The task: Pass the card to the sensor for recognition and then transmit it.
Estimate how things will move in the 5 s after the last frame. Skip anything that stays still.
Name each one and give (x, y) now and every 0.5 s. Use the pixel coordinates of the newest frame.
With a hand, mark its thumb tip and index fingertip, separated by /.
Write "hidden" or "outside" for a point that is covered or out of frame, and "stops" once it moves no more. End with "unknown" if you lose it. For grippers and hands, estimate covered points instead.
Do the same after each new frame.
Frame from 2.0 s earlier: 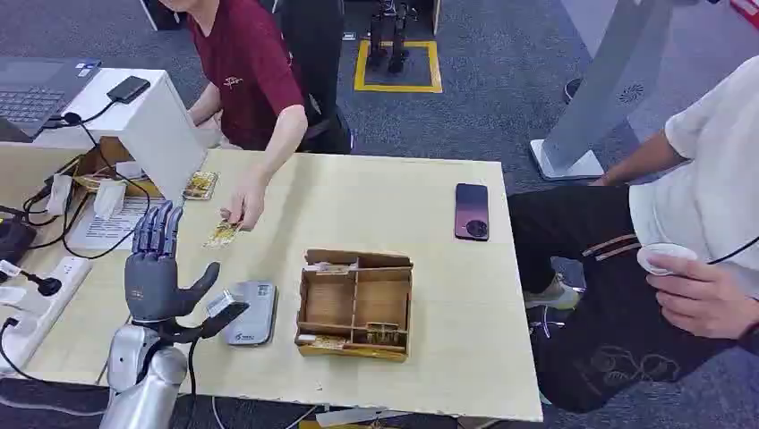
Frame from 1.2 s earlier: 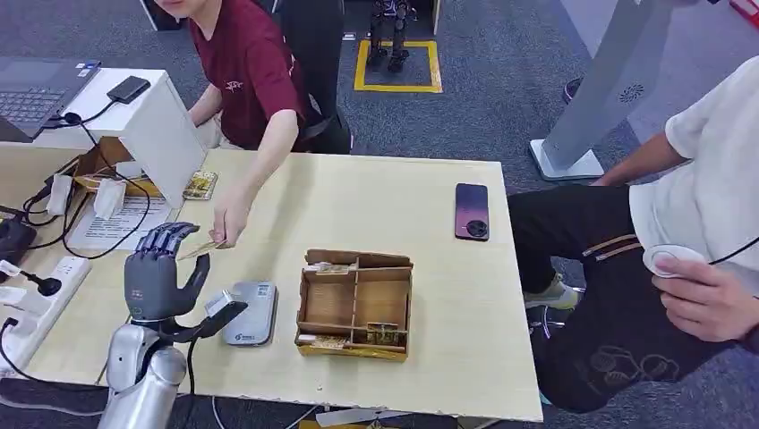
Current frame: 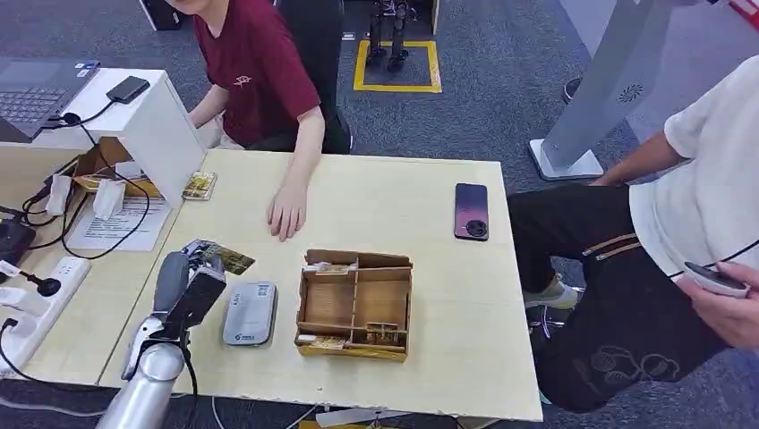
gold patterned card: (229, 258) (230, 277) (218, 302) (220, 309) (234, 303) (246, 293) (258, 294) (259, 297) (259, 297) (263, 294) (267, 291)
gray card reader: (250, 313) (250, 313) (250, 313) (250, 313) (250, 313) (250, 313) (250, 313) (250, 313) (253, 313) (261, 315) (269, 316)
white handheld device: (715, 280) hidden (748, 267) (735, 258) (713, 244) (692, 249) (674, 260) (663, 270) (659, 272) (683, 265) (707, 257)
left robot hand: (213, 258)/(211, 247) (217, 275)/(208, 262) (204, 298)/(196, 284) (206, 304)/(199, 290) (219, 299)/(212, 284) (233, 290)/(227, 275) (246, 293)/(239, 277) (249, 295)/(242, 279) (252, 296)/(244, 281) (253, 292)/(245, 279) (254, 289)/(247, 276)
right hand of person in red: (269, 220)/(274, 233) (214, 102)/(212, 87) (210, 32)/(184, 24) (215, 8)/(175, 4) (221, 9)/(177, 5) (224, 8)/(188, 2) (222, 10)/(184, 2) (215, 14)/(186, 6) (206, 19)/(182, 12) (181, 44)/(160, 39) (157, 69)/(138, 66)
right hand of person in white: (719, 265)/(678, 281) (749, 294)/(722, 299) (754, 272)/(719, 279) (742, 250)/(701, 260) (721, 233)/(677, 244) (695, 237)/(658, 251) (675, 248)/(641, 263) (662, 256)/(632, 275) (658, 259)/(629, 277) (685, 250)/(649, 268) (712, 241)/(668, 259)

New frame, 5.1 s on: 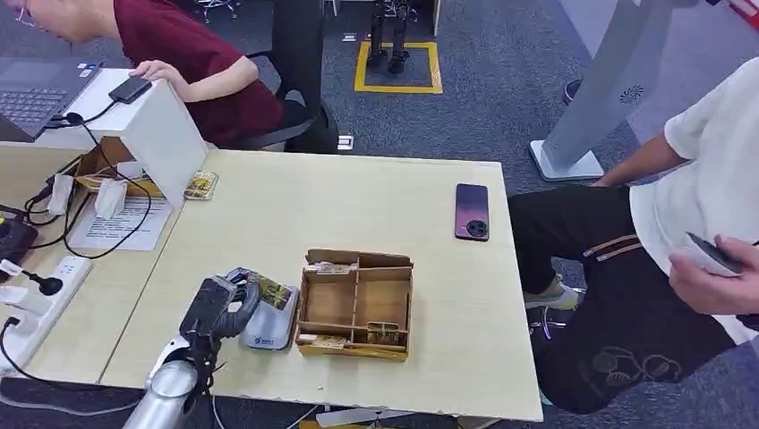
gold patterned card: (268, 290) (192, 206) (173, 180) (173, 177) (187, 162) hidden hidden hidden hidden hidden hidden
white handheld device: (712, 256) (640, 252) (617, 246) (641, 243) hidden hidden hidden (738, 219) (728, 218) (711, 215) (694, 219)
left robot hand: (254, 288)/(248, 275) (177, 210)/(166, 198) (162, 184)/(143, 175) (165, 181)/(142, 173) (197, 191)/(166, 177) (228, 235)/(200, 207) (247, 297)/(231, 252) (265, 359)/(262, 296) (288, 385)/(292, 316) (313, 387)/(322, 318) (320, 383)/(329, 314)
right hand of person in red: (152, 73)/(134, 71) (158, 51)/(143, 64) (186, 117)/(209, 147) (186, 160)/(203, 180) (200, 157)/(203, 165) outside outside outside outside outside outside
right hand of person in white: (717, 239)/(672, 257) (636, 234)/(608, 255) (609, 229)/(586, 250) (636, 225)/(609, 247) (707, 199)/(692, 225) (736, 187)/(733, 215) (728, 195)/(728, 221) (720, 203)/(722, 227) (705, 205)/(708, 228) (686, 202)/(689, 224) (669, 208)/(675, 229)

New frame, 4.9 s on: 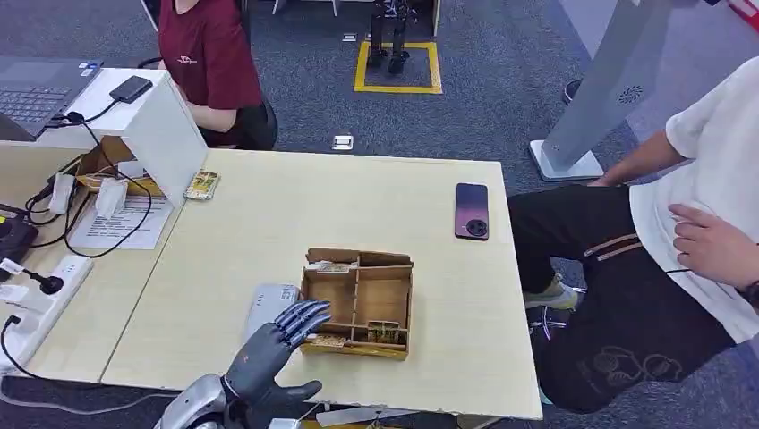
divided cardboard box: (355, 306) (355, 306) (355, 306) (355, 306) (355, 306) (349, 312) (344, 319) (338, 317) stops
small beige card: (328, 342) (328, 342) (328, 342) (328, 342) (328, 342) (324, 343) (325, 347) (304, 338) (270, 309) (238, 250) (214, 197)
white handheld device: (696, 218) (688, 222) (692, 221) (695, 223) (696, 226) (697, 227) hidden hidden (748, 182) (719, 190) (697, 199)
left robot hand: (320, 385)/(330, 315) (319, 375)/(326, 308) (318, 368)/(324, 304) (323, 371)/(326, 303) (325, 368)/(328, 304) (317, 349)/(324, 331) (318, 348)/(324, 340) (300, 325)/(310, 319) (265, 291)/(277, 288) (231, 231)/(243, 228) (201, 181)/(212, 175)
right hand of person in red: outside outside outside outside outside outside outside (144, 49)/(139, 55) (184, 94)/(191, 103) (203, 144)/(226, 169) (200, 170)/(221, 197)
right hand of person in white: (670, 207)/(676, 228) (662, 212)/(670, 233) (666, 210)/(673, 231) (669, 215)/(673, 233) (670, 219)/(673, 235) (671, 221)/(675, 238) (734, 187)/(732, 208) outside (727, 177)/(723, 201) (696, 188)/(694, 211) (672, 201)/(671, 221)

